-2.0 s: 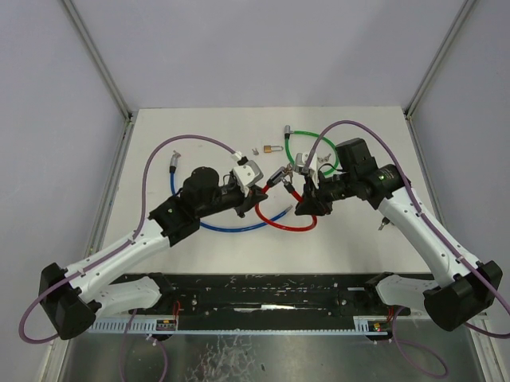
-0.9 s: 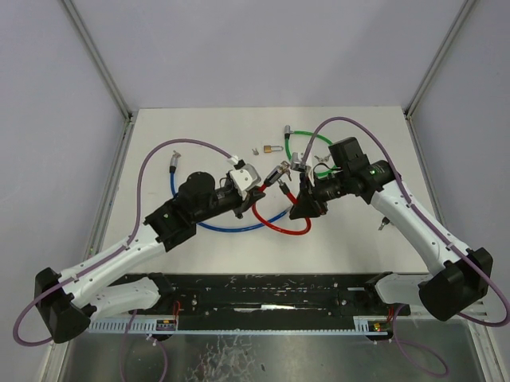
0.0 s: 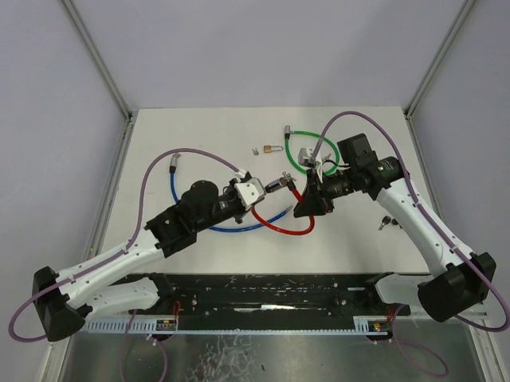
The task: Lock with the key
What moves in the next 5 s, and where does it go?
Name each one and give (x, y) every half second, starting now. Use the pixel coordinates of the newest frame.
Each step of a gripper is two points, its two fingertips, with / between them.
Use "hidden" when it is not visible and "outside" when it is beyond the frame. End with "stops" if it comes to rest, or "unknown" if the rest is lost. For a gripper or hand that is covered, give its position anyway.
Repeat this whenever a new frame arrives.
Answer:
robot's left gripper: (264, 196)/(265, 198) (261, 193)/(262, 194) (269, 199)/(270, 201) (273, 203)/(273, 204) (273, 203)/(273, 204) (273, 204)/(273, 205) (273, 203)/(274, 205) (273, 204)/(273, 205) stops
robot's right gripper: (294, 214)/(294, 211) (295, 214)/(295, 211) (294, 217)/(294, 214) (298, 216)/(297, 213) (299, 216)/(299, 213) (300, 214)/(300, 211) (300, 212)/(300, 209) (301, 210)/(301, 207) stops

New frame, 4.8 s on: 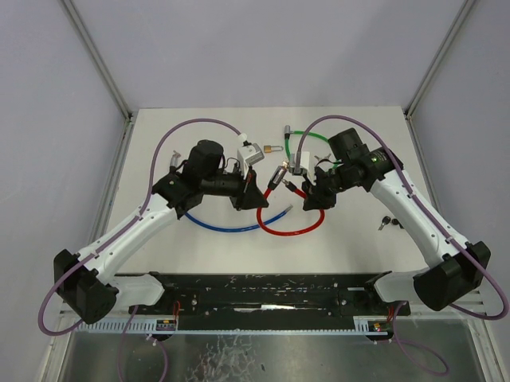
red cable lock: (289, 201) (289, 201) (289, 201) (287, 202) (285, 202) (284, 204) (284, 207) (286, 211) (290, 214) stops
robot's left gripper: (269, 203)/(270, 204) (269, 203)/(270, 204) (266, 203)/(267, 204) (265, 202)/(266, 204) (264, 201)/(265, 203) (263, 206)/(264, 207) (264, 207)/(265, 209) (261, 211)/(262, 212) (266, 218)/(267, 220) (269, 221)/(269, 223) (272, 224)/(272, 225)
robot's right gripper: (304, 207)/(304, 204) (304, 208)/(304, 205) (303, 207)/(303, 204) (302, 208)/(302, 205) (300, 209)/(300, 206) (299, 211)/(299, 208) (298, 217)/(298, 215) (298, 221)/(298, 218) (303, 219)/(303, 216) stops

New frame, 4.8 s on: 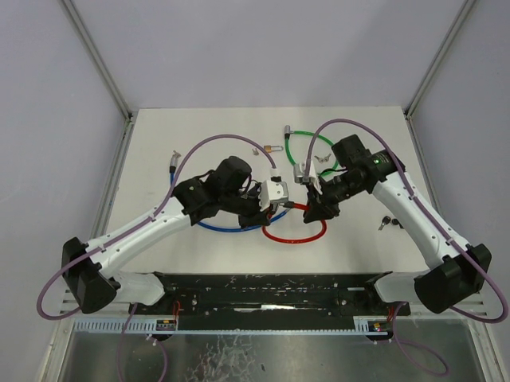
red cable lock: (293, 216) (293, 211) (292, 205) (294, 203) (296, 201) (298, 201) (300, 202) (300, 202) stops
robot's left gripper: (271, 222)/(271, 224) (273, 222)/(273, 223) (274, 205)/(275, 206) (279, 195)/(280, 197) (286, 191)/(287, 192) (290, 193)/(291, 195) (291, 193)/(291, 195) stops
robot's right gripper: (304, 220)/(303, 217) (303, 227)/(302, 224) (301, 209)/(301, 206) (299, 208)/(300, 205) (305, 206)/(305, 203) (312, 206)/(313, 202) (317, 210)/(319, 199) (329, 203)/(331, 186) (331, 204)/(332, 185) (322, 206)/(324, 195) (321, 202)/(321, 200)

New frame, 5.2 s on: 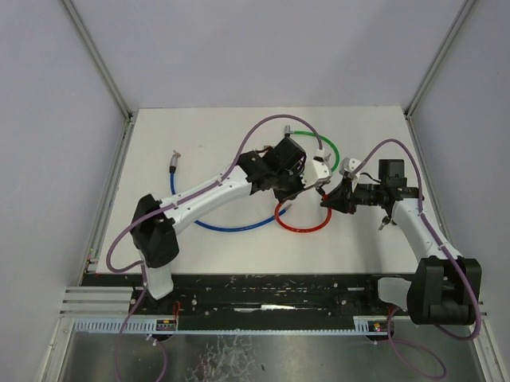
robot's left gripper: (293, 196)/(293, 197) (294, 194)/(294, 196) (295, 195)/(295, 197) (294, 195)/(295, 196) (294, 195)/(294, 197) (295, 195)/(295, 196) (295, 196)/(295, 197) (299, 200)/(299, 202) (301, 202)/(302, 203) (292, 191)/(292, 193) (292, 187)/(292, 189)
robot's right gripper: (320, 202)/(321, 200) (321, 200)/(322, 198) (324, 191)/(325, 189) (321, 199)/(322, 196) (320, 202)/(320, 199) (323, 211)/(324, 203) (325, 215)/(326, 207) (325, 211)/(325, 209) (324, 212)/(324, 210) (333, 201)/(333, 199) (320, 193)/(320, 191)

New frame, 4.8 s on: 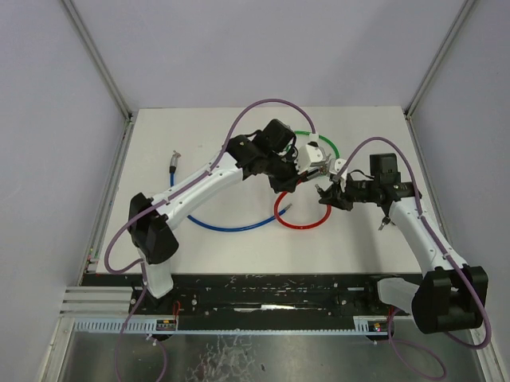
red cable lock: (304, 199) (302, 198) (301, 197) (301, 197) (301, 197) (299, 198) (297, 199) (298, 192) (295, 181) (295, 188) (294, 195)
robot's left gripper: (293, 188)/(293, 189) (291, 188)/(291, 190) (293, 189)/(294, 190) (293, 187)/(293, 188) (293, 189)/(294, 190) (289, 186)/(290, 188) (279, 194)/(280, 195) (272, 185)/(273, 186) (272, 162)/(274, 164) (275, 163)/(277, 164) (284, 185)/(286, 187)
robot's right gripper: (320, 199)/(321, 197) (318, 192)/(319, 190) (316, 190)/(317, 188) (316, 190)/(317, 188) (317, 188)/(319, 187) (321, 186)/(322, 185) (317, 192)/(318, 190) (322, 185)/(323, 183) (320, 185)/(320, 183) (317, 183)/(318, 182) (321, 187)/(322, 185)

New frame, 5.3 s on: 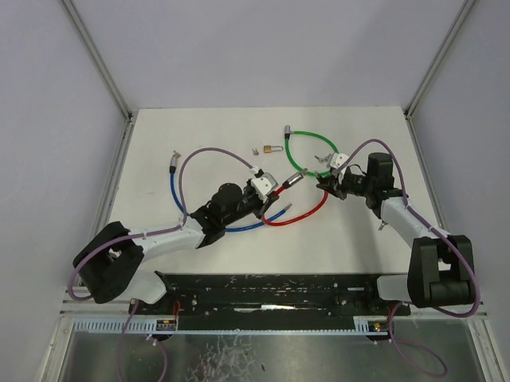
robot's left gripper: (278, 194)/(280, 196) (280, 194)/(282, 196) (289, 196)/(290, 198) (288, 195)/(290, 197) (286, 194)/(288, 196) (288, 195)/(289, 197) (289, 195)/(290, 197) (281, 194)/(282, 196) stops
robot's right gripper: (317, 184)/(318, 182) (313, 192)/(313, 190) (307, 192)/(308, 190) (308, 191)/(308, 189) (307, 192)/(308, 190) (307, 193)/(308, 191) (308, 193)/(308, 191) (310, 191)/(310, 189) (306, 196)/(306, 194) (306, 199)/(306, 197) (306, 203)/(307, 201)

